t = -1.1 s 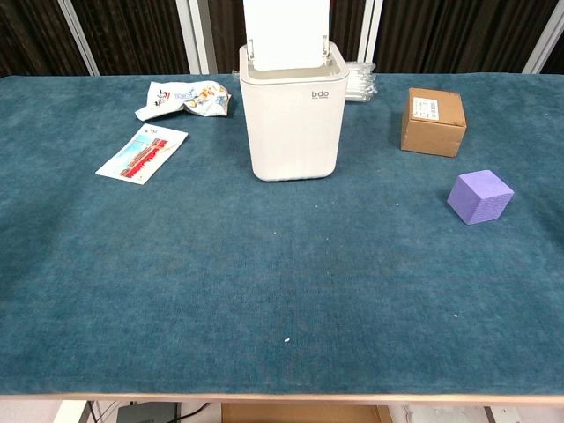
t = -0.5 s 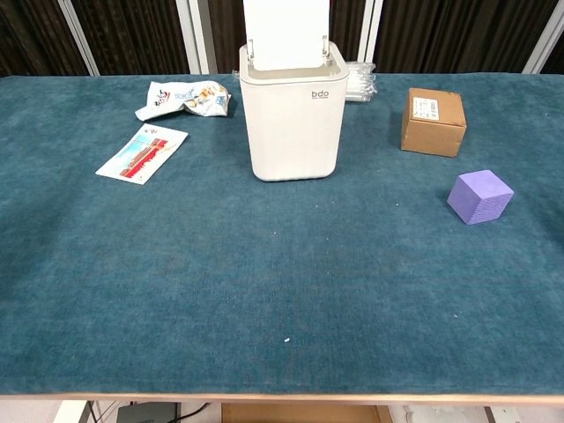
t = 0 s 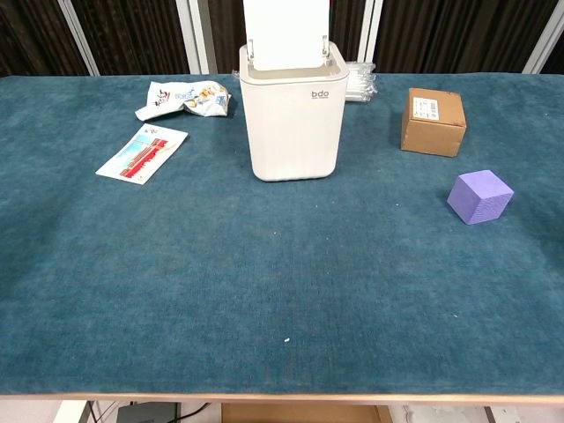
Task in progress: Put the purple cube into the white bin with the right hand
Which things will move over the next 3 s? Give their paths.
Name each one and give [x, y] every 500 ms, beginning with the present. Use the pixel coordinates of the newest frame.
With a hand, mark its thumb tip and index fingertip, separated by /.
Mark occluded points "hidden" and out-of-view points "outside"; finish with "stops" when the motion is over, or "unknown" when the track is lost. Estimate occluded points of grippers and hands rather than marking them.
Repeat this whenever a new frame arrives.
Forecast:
purple foam cube: [480, 197] [480, 197] [482, 181] [481, 85] [394, 2] [297, 4] hidden
right robot hand: outside [546, 169]/[495, 146] [476, 197]/[447, 168] [464, 109]/[470, 95] outside outside [281, 75]/[263, 18]

